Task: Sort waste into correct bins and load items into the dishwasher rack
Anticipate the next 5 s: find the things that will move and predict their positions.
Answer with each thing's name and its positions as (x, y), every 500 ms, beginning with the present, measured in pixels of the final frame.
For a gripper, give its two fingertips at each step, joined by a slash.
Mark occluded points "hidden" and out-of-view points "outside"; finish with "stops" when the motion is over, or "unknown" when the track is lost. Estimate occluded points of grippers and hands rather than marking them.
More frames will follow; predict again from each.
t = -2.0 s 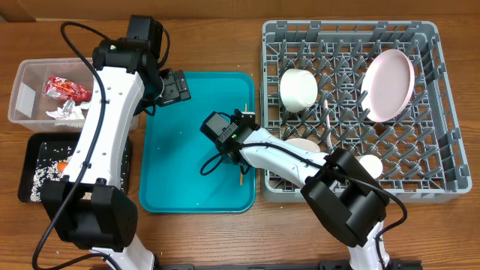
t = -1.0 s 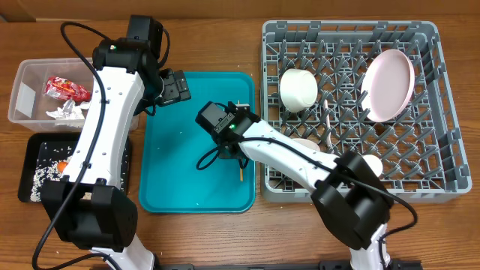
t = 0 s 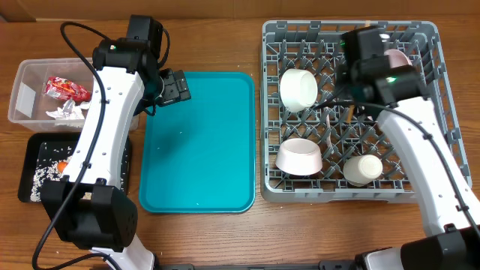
wooden chopstick: (359, 71) (355, 80) (343, 89) (336, 93) (336, 91) (336, 90) (337, 92) (331, 100) (329, 103) stops
robot's right gripper: (356, 84)/(357, 84) (357, 87)/(358, 88) (338, 98)/(338, 98) (337, 99)/(337, 99) (336, 96)/(337, 96) (338, 94)/(339, 93) (337, 94)/(342, 93) (331, 94)/(346, 93) (320, 88)/(358, 85) (320, 88)/(358, 85) (328, 78)/(370, 75)

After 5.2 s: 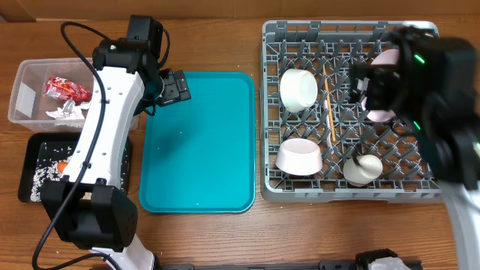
robot's left gripper: (144, 109)/(181, 97) (144, 109)/(181, 97) (144, 109)/(181, 96) (144, 109)/(181, 96) (144, 109)/(181, 97) (144, 109)/(181, 97) (144, 109)/(181, 97) (144, 109)/(181, 97) (144, 109)/(181, 97) (133, 100)/(174, 86) (64, 152)/(118, 139)
robot's right gripper: (349, 74)/(399, 70) (397, 134)/(460, 128) (375, 184)/(429, 173) (358, 161)/(408, 150) (334, 155)/(376, 144) (329, 156)/(369, 145) (327, 160)/(366, 150) stops

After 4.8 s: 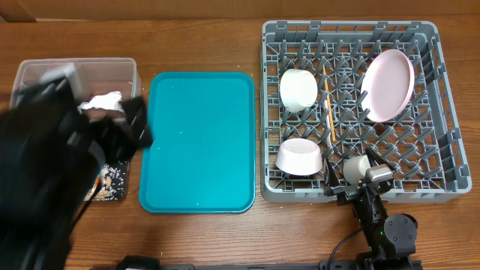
robot's left gripper: (91, 118)/(141, 101) (78, 197)/(128, 185) (123, 172)/(160, 164) (139, 157)/(171, 154) (129, 160)/(167, 158) (132, 159)/(171, 159) stops
robot's right gripper: (326, 161)/(365, 149) (326, 161)/(365, 149) (326, 161)/(365, 149) (326, 161)/(365, 149) (326, 161)/(365, 149) (326, 161)/(365, 149) (326, 161)/(365, 149) (335, 157)/(376, 149) stops

